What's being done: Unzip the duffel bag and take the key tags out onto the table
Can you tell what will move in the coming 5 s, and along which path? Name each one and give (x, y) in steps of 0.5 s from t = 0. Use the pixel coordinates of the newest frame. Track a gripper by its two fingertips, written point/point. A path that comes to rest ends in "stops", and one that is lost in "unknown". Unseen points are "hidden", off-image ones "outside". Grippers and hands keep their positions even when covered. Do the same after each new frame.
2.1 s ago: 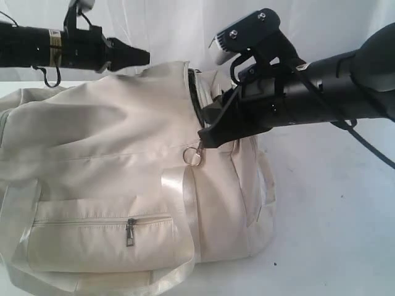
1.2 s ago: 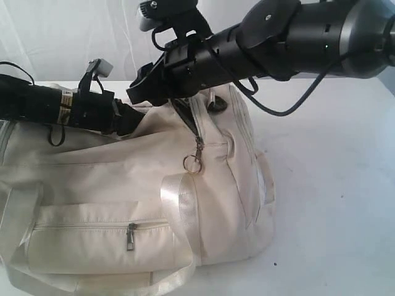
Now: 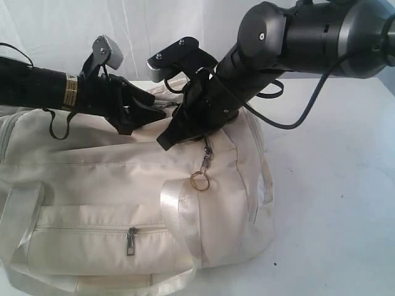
robot's left gripper: (153, 102)/(164, 120) (160, 104)/(169, 119) (158, 104)/(165, 117) (156, 103)/(164, 120) (162, 116)/(163, 118) (158, 108)/(159, 110) (157, 103)/(163, 118) (162, 108)/(169, 126) (170, 119)/(175, 137) (170, 125)/(172, 131) (164, 119)/(166, 123)

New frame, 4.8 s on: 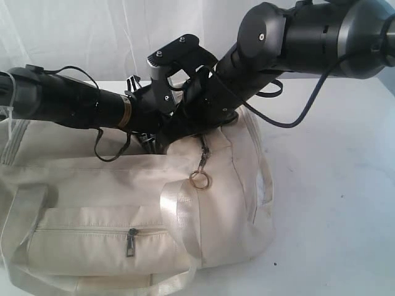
robot's left gripper: (167, 123)/(169, 127) (159, 99)/(161, 103) (148, 82)/(150, 86) (143, 84)/(144, 87) (143, 85)/(145, 88) (141, 83)/(143, 87) (136, 79)/(143, 91) (128, 76)/(135, 88) (148, 86)/(154, 100) (149, 86)/(155, 100) (154, 83)/(160, 95)
robot's right gripper: (176, 137)/(181, 133) (178, 137)/(183, 133) (176, 122)/(187, 112) (164, 96)/(185, 72) (161, 89)/(175, 72) (157, 85)/(158, 83) (157, 87)/(158, 85) (159, 95)/(160, 94) (162, 105)/(163, 103) (161, 100)/(162, 98) (161, 88)/(162, 86)

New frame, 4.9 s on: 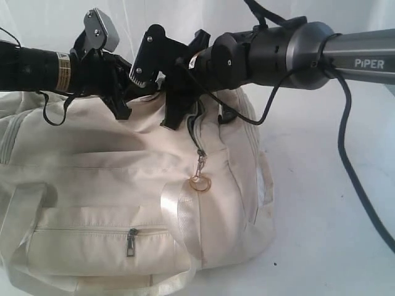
robot's left gripper: (152, 82)/(159, 95) (158, 91)/(164, 103) (157, 94)/(161, 101) (145, 92)/(148, 98) (138, 86)/(142, 93) (139, 71)/(148, 91) (152, 76)/(161, 97) (160, 80)/(166, 96) (162, 81)/(167, 95) (166, 90)/(167, 92) (133, 84)/(134, 86)
robot's right gripper: (162, 89)/(162, 87) (156, 86)/(157, 84) (157, 87)/(157, 85) (173, 81)/(173, 79) (173, 81)/(174, 80) (173, 83)/(174, 82) (175, 85)/(175, 83) stops

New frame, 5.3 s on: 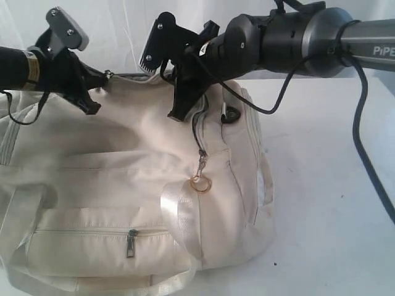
robot's left gripper: (105, 81)/(107, 83) (39, 60)/(41, 61) outside outside (6, 54)/(23, 55) (4, 64)/(26, 84) (22, 74)/(44, 95) (27, 73)/(49, 94) (16, 68)/(38, 90) (25, 68)/(47, 90) (38, 78)/(55, 94)
robot's right gripper: (175, 84)/(176, 82) (176, 79)/(176, 77) (177, 75)/(178, 74) (175, 71)/(179, 65) (127, 46)/(150, 10) (99, 68)/(124, 39) (88, 77)/(115, 52) (93, 83)/(112, 66) (101, 80)/(103, 79) (100, 75)/(101, 74) (100, 75)/(101, 74)

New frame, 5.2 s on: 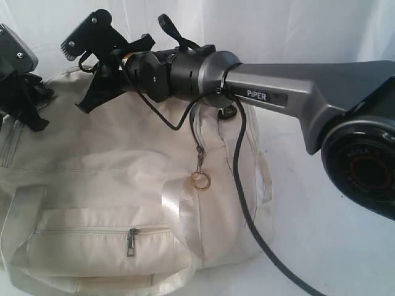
robot's left gripper: (39, 78)/(53, 93) (38, 86)/(39, 87) (26, 76)/(27, 78) (21, 72)/(23, 73) (17, 82)/(20, 82) (13, 108)/(16, 108) outside (5, 67)/(26, 93) (24, 65)/(39, 89) (30, 66)/(41, 82) (40, 77)/(50, 93)
robot's right gripper: (100, 75)/(101, 74) (99, 76)/(100, 75) (102, 72)/(103, 71) (106, 57)/(107, 56) (107, 53)/(108, 52) (116, 50)/(117, 49) stops

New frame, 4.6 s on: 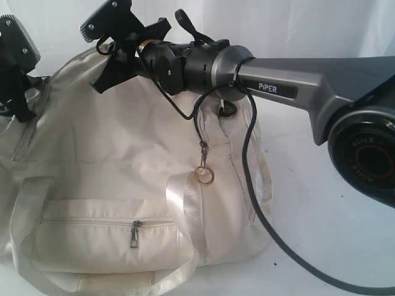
robot's left gripper: (32, 69)/(43, 86) (43, 80)/(48, 90) (41, 78)/(43, 81) (30, 62)/(32, 64) (16, 81)/(19, 84) (12, 109)/(15, 111) (7, 145)/(10, 147) outside outside outside outside
robot's right gripper: (115, 51)/(116, 50) (115, 51)/(116, 50) (115, 51)/(116, 50) (115, 50)/(116, 50) (115, 50)/(116, 50) (115, 50)/(115, 49) (112, 49)/(113, 49) (102, 44)/(103, 43) (111, 38)/(112, 37) (115, 38)/(116, 37) (52, 84)/(53, 83)

